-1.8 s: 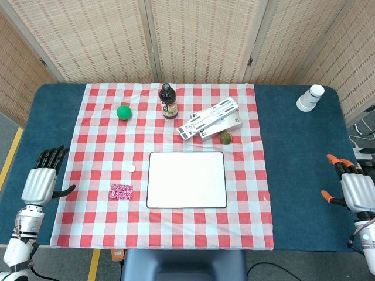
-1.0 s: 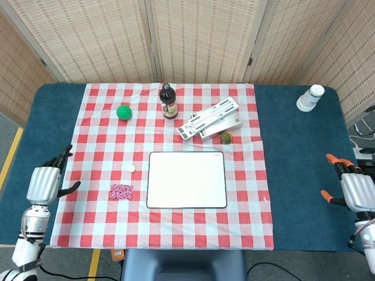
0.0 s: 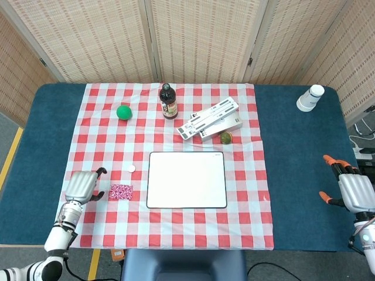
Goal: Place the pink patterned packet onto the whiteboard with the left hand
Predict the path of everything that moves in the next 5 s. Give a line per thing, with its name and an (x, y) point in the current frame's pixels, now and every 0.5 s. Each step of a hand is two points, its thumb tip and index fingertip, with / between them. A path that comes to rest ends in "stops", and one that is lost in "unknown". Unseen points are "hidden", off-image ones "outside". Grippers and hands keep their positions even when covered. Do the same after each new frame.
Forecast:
pink patterned packet: (121, 191) (121, 191) (121, 191) (121, 191) (121, 191) (121, 191) (121, 191) (121, 192) (124, 190) (137, 184) (164, 181)
left hand: (104, 193)/(106, 172) (113, 197)/(116, 174) (115, 199)/(119, 177) (117, 200)/(120, 178) (115, 199)/(118, 178) (115, 201)/(118, 181) (115, 201)/(117, 182) (115, 200)/(117, 184) (118, 198)/(120, 182) (130, 192)/(132, 176) (157, 188)/(160, 172)

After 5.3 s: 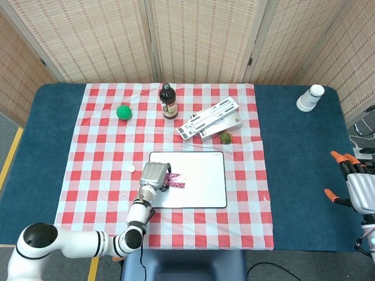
small white round magnet: (131, 169) (131, 169) hidden hidden (131, 169) (131, 169) (131, 169) (131, 168) (132, 167) (141, 166) (164, 170)
left hand: (168, 187)/(170, 172) (170, 185)/(171, 168) (156, 181)/(157, 162) (141, 179)/(143, 163) (133, 175)/(135, 159) (131, 174)/(133, 159) (131, 174)/(133, 161) (131, 173)/(132, 163) (132, 172)/(133, 163) (141, 171)/(142, 161) (163, 175)/(165, 164)

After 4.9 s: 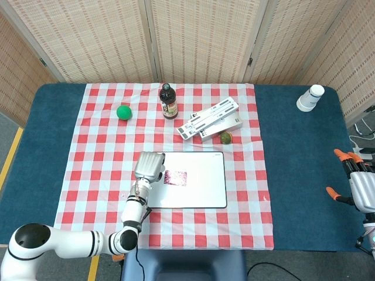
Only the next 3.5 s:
small white round magnet: (162, 169) (171, 174) (178, 177) stops
left hand: (161, 174)/(163, 163) (170, 179)/(172, 169) (176, 183)/(179, 172) (175, 181)/(177, 172) (175, 182)/(177, 172) (175, 183)/(177, 172) (170, 179)/(171, 164) (125, 175)/(123, 149)

